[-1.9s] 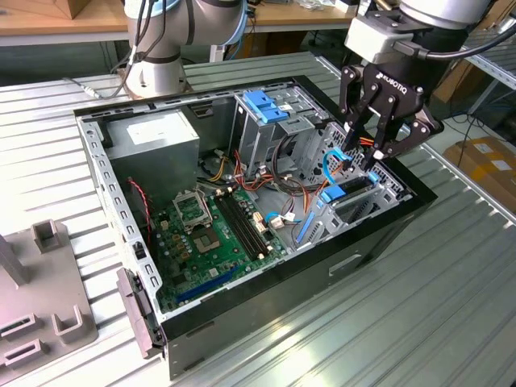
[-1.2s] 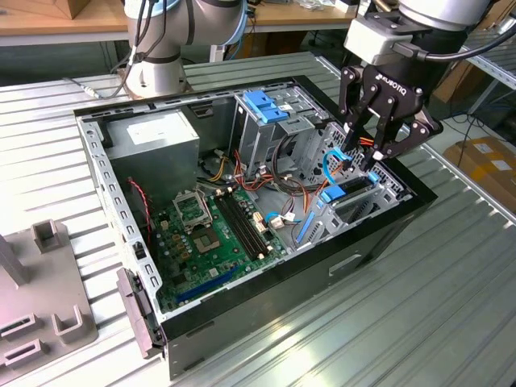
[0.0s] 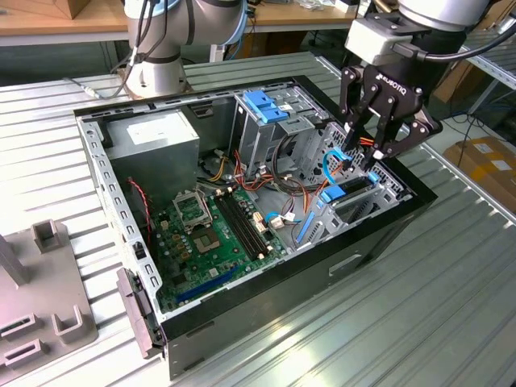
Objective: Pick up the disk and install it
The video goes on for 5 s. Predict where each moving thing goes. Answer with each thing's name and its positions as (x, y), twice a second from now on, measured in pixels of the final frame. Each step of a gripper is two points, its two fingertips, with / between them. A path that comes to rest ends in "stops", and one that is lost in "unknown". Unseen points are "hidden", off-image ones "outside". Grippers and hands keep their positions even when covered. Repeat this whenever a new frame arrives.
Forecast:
gripper: (351, 149)/(368, 165) (353, 146)/(370, 162) (356, 146)/(372, 161) (357, 145)/(373, 160) (359, 145)/(375, 159) (358, 148)/(374, 162) (354, 152)/(370, 167) (351, 149)/(367, 164) (349, 151)/(364, 166) (345, 156)/(360, 170) (344, 156)/(359, 171)

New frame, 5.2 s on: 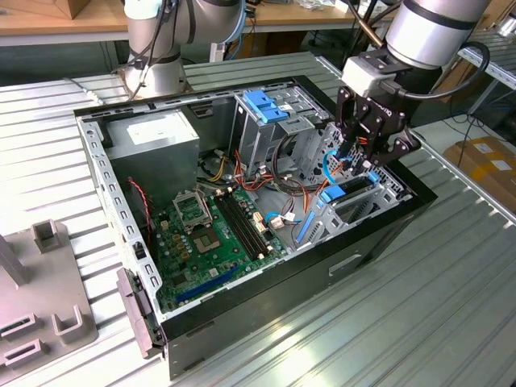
gripper: (344, 156)/(358, 171) (349, 162)/(352, 165) (349, 162)/(352, 165) (349, 162)/(352, 165) (349, 162)/(351, 165) (349, 162)/(351, 164) (348, 162)/(351, 164) (348, 161)/(351, 164) (349, 163)/(352, 165) (351, 164)/(353, 167) (355, 168)/(358, 171)

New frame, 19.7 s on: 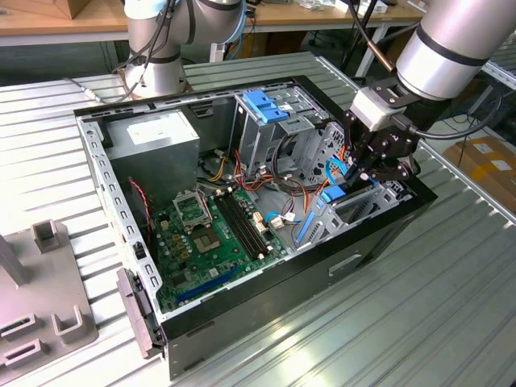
gripper: (352, 178)/(355, 181) (346, 168)/(364, 188) (348, 163)/(367, 184) (351, 159)/(370, 180) (353, 156)/(373, 177) (353, 157)/(373, 177) (354, 157)/(373, 178) (353, 156)/(373, 177) (350, 153)/(370, 174) (344, 147)/(363, 167) (348, 145)/(367, 165)

